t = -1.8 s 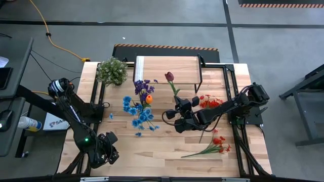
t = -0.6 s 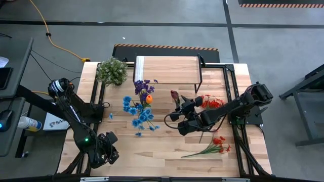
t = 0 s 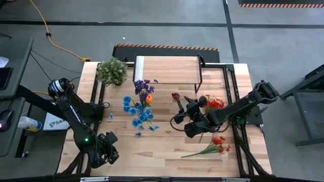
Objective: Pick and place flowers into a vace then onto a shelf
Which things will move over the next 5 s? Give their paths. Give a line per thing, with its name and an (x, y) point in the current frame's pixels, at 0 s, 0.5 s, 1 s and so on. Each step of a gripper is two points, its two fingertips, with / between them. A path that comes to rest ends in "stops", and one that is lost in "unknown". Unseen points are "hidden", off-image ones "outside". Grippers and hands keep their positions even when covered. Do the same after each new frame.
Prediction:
robot's right gripper: (177, 101)/(183, 96) (180, 104)/(186, 99) (192, 108)/(196, 102) (198, 120)/(201, 114) (207, 125)/(212, 120) (210, 125)/(217, 121) (210, 125)/(217, 122) (210, 120)/(218, 118) (209, 117)/(217, 116) (208, 119)/(216, 117) (207, 121)/(216, 120)

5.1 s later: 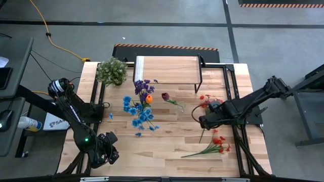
robot's right gripper: (208, 123)/(216, 121) (205, 126)/(214, 124) (205, 127)/(214, 125) (211, 123)/(219, 121) (213, 119)/(221, 116) (212, 124)/(220, 123) (209, 122)/(217, 120) (208, 120)/(216, 119) (206, 120)/(213, 118) stops

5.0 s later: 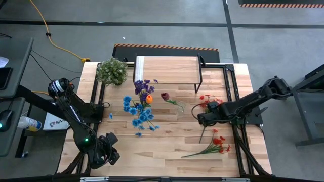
red flower bunch: (210, 111) (210, 111) (210, 111) (210, 111) (209, 111) (207, 110) (206, 110) (207, 109) (208, 107) (212, 102) (214, 98)
robot's right gripper: (204, 119)/(212, 117) (204, 120)/(211, 119) (202, 120)/(210, 119) (203, 120)/(211, 119) (205, 119)/(209, 119) (206, 119)/(208, 119) (207, 119)/(208, 119) (207, 119)/(208, 119) (209, 116)/(209, 116) (212, 110)/(212, 110) (214, 107)/(214, 107)

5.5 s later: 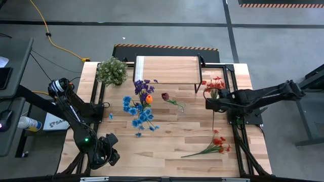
red flower bunch: (214, 94) (212, 87) (212, 75) (211, 69) (213, 73) (217, 81) (215, 87) (205, 83) (200, 84) (195, 86) (192, 88)
robot's right gripper: (212, 105)/(213, 105) (208, 98)/(209, 98) (208, 88)/(208, 88) (202, 81)/(202, 81) (204, 85)/(204, 85) (206, 93)/(206, 92) (204, 95)/(204, 95) (196, 89)/(197, 89) (190, 89)/(190, 89) (188, 90)/(189, 90) (185, 93)/(186, 93)

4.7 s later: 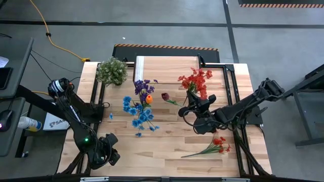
red flower bunch: (194, 86) (191, 89) (188, 91) (186, 91) (185, 92) (184, 93) (182, 96) (181, 98) stops
robot's right gripper: (188, 91)/(188, 91) (184, 94)/(185, 94) (183, 95)/(184, 95) (182, 97)/(182, 96) (180, 97)/(181, 97) (179, 98)/(181, 97) (178, 101)/(181, 99) (177, 103)/(181, 100) (176, 105)/(182, 101) (178, 109)/(183, 103) (186, 121)/(189, 115)

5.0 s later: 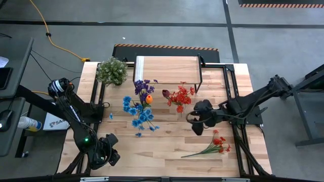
robot's left gripper: (116, 152)/(120, 157) (116, 153)/(120, 157) (118, 156)/(121, 160) (124, 158)/(126, 163) (127, 157)/(129, 161) (134, 163)/(135, 167) (136, 168)/(135, 174) (136, 174)/(136, 180) (134, 172)/(135, 178) (129, 171)/(130, 178) (127, 168)/(129, 175)
robot's right gripper: (186, 121)/(189, 115) (198, 143)/(199, 137) (209, 156)/(211, 150) (215, 162)/(218, 158) (210, 165)/(212, 160) (205, 162)/(207, 157) (200, 164)/(201, 160) (202, 172)/(202, 169) (199, 181)/(203, 179) (202, 177)/(210, 174) (203, 171)/(212, 169)

